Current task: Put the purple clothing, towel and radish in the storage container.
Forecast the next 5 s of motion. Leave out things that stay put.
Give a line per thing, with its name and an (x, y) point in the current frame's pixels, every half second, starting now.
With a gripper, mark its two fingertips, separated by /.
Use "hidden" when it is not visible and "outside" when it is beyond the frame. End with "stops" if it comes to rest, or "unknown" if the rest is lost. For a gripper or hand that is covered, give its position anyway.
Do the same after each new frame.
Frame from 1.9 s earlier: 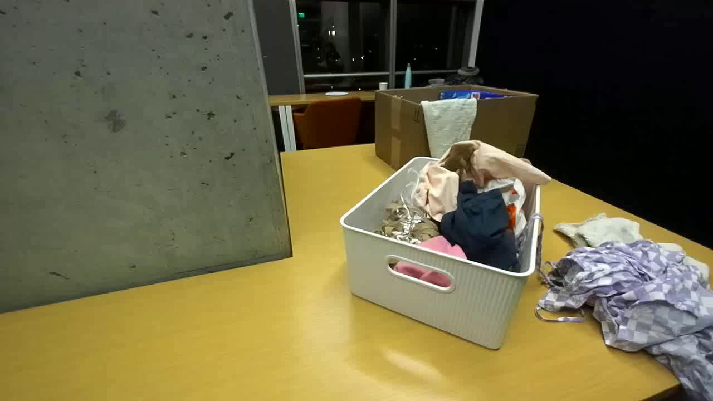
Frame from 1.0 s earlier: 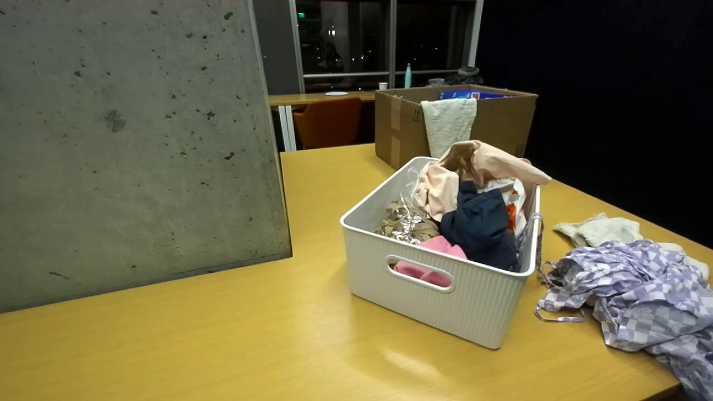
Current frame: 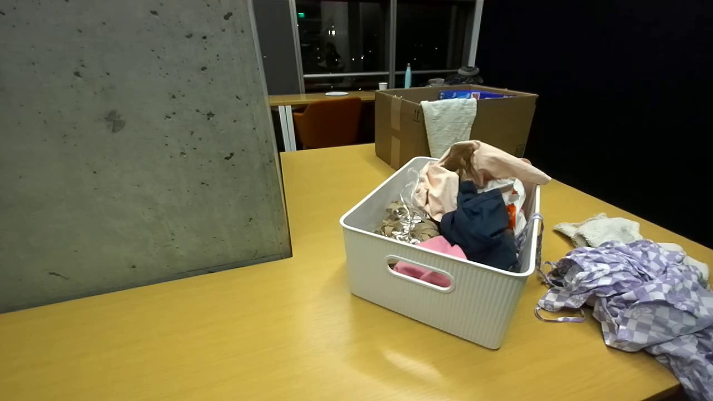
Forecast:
purple checkered clothing: (639, 299) (639, 299) (639, 299) (640, 297) (642, 286) (634, 265) (602, 210) (558, 166) (524, 146) (510, 107) (500, 107)
red plush radish with green leaves: hidden hidden hidden hidden hidden (594, 292) (577, 291) hidden (558, 324) (586, 321) (586, 321)
gripper: outside outside outside/(677, 309) (679, 304)/(658, 310) (665, 282)/(663, 282) (638, 194)/(636, 194) (598, 97)/(595, 98) outside outside outside outside

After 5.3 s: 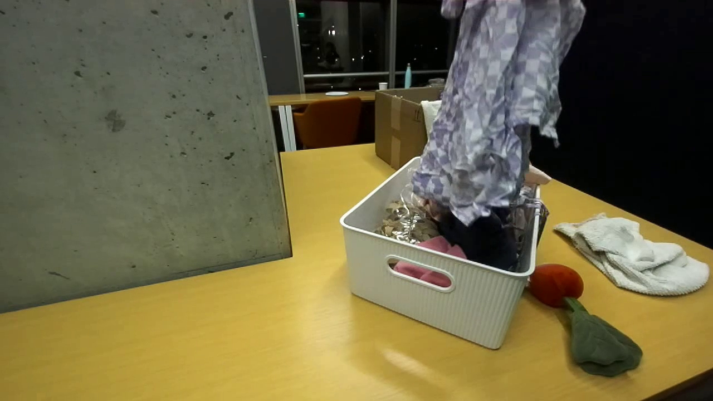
purple checkered clothing: (495, 107) (493, 158) (492, 202) (491, 204) stops
red plush radish with green leaves: (586, 321) (586, 321) (586, 321) (586, 321) (586, 321) (586, 321) (586, 321) (585, 320) (587, 318) (599, 312) (616, 304)
gripper: outside (508, 95)/(506, 95) (515, 150)/(502, 153) (607, 86)/(570, 85) (672, 170)/(627, 174) (672, 240)/(629, 247) (626, 284)/(589, 295) (593, 278)/(559, 289) (570, 280)/(552, 286) (584, 278)/(579, 280) (602, 273)/(595, 274)

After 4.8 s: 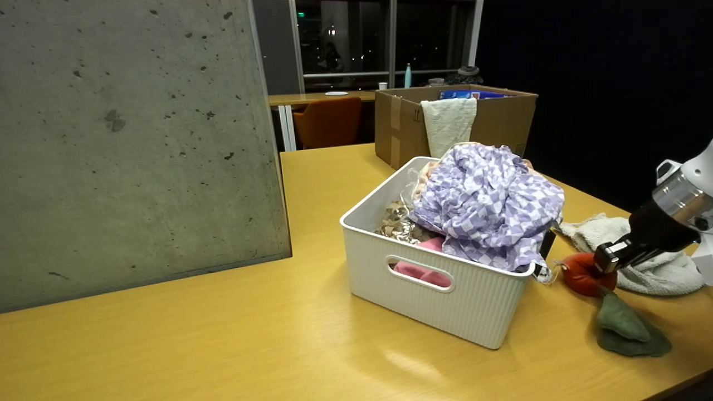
white towel: (635, 256) (635, 256) (635, 256) (635, 256) (635, 256) (635, 256) (635, 254) (637, 251) (638, 250) (631, 250) (613, 251)
red plush radish with green leaves: (614, 306) (620, 301) (619, 300) (618, 300) (618, 300) (618, 300) (618, 300) (618, 300) (615, 300) (604, 301) (594, 307)
gripper: (597, 274)/(593, 276) (614, 265)/(595, 269) (660, 240)/(621, 245) (689, 236)/(647, 239) (661, 246)/(622, 247) (654, 260)/(617, 260) (648, 264)/(631, 263) (646, 254)/(643, 254) (652, 237)/(649, 237) (639, 215)/(636, 216) (619, 212)/(616, 213)

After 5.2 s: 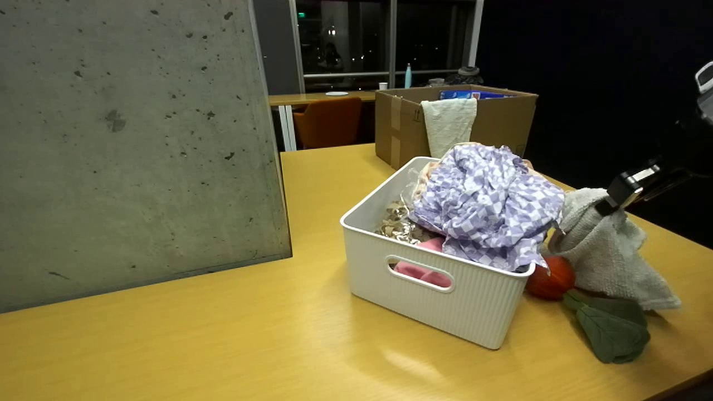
white towel: (606, 252) (600, 256) (602, 271) (614, 303) (618, 316) (618, 317) (617, 317) (617, 317) (617, 318) (616, 322) (618, 325)
red plush radish with green leaves: (589, 310) (586, 317) (584, 326) (582, 338) stops
gripper: (604, 210)/(601, 211) (593, 217)/(590, 219) (590, 238)/(587, 240) (612, 301)/(609, 304) (610, 289)/(601, 298) (621, 251)/(592, 266) (667, 250)/(628, 263) (679, 267)/(636, 277) (651, 268)/(607, 275) (619, 279)/(579, 287) (608, 296)/(571, 304)

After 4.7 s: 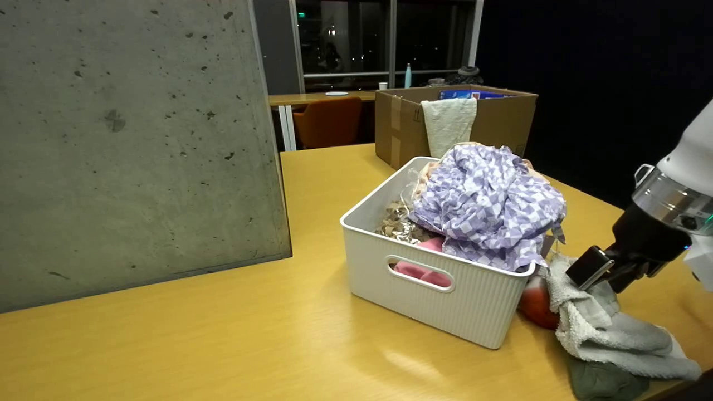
white towel: (615, 324) (620, 326) (616, 325) (617, 319) (616, 314) (609, 324) (604, 326) (601, 327) (607, 326) (631, 312) (656, 265)
red plush radish with green leaves: (583, 342) (585, 341) (581, 340) (579, 340) (577, 340) (577, 340) (577, 340) (575, 340) (575, 336) (595, 324) (619, 275)
gripper: (611, 289)/(572, 297) (605, 296)/(570, 305) (587, 299)/(568, 304) (581, 298)/(579, 298) (592, 275)/(592, 275) (595, 287)/(578, 294) (597, 293)/(565, 308) (582, 299)/(551, 315) (568, 307)/(547, 317) (577, 304)/(569, 307) (640, 261)/(638, 262)

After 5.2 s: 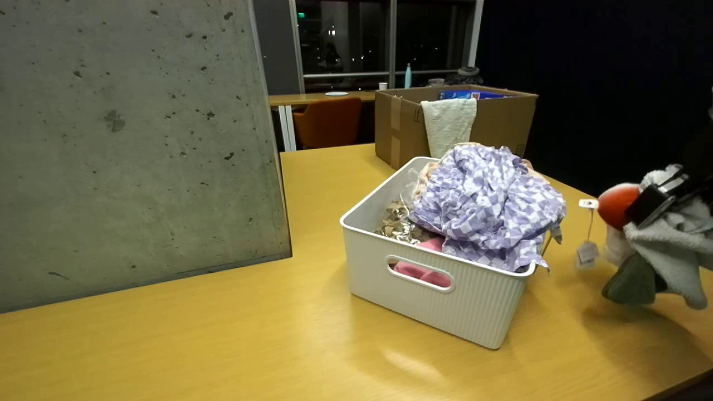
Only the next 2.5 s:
purple checkered clothing: (488, 206) (488, 206) (481, 212) (473, 219) stops
white towel: (666, 234) (645, 132) (586, 158) (525, 193) (509, 197) (504, 193)
red plush radish with green leaves: (631, 243) (593, 143) (547, 173) (500, 213) (487, 222) (484, 223)
gripper: (652, 228)/(650, 228) (617, 124)/(616, 124) (541, 116)/(539, 117) (502, 209)/(500, 210) (498, 197)/(484, 203) (534, 146)/(498, 159)

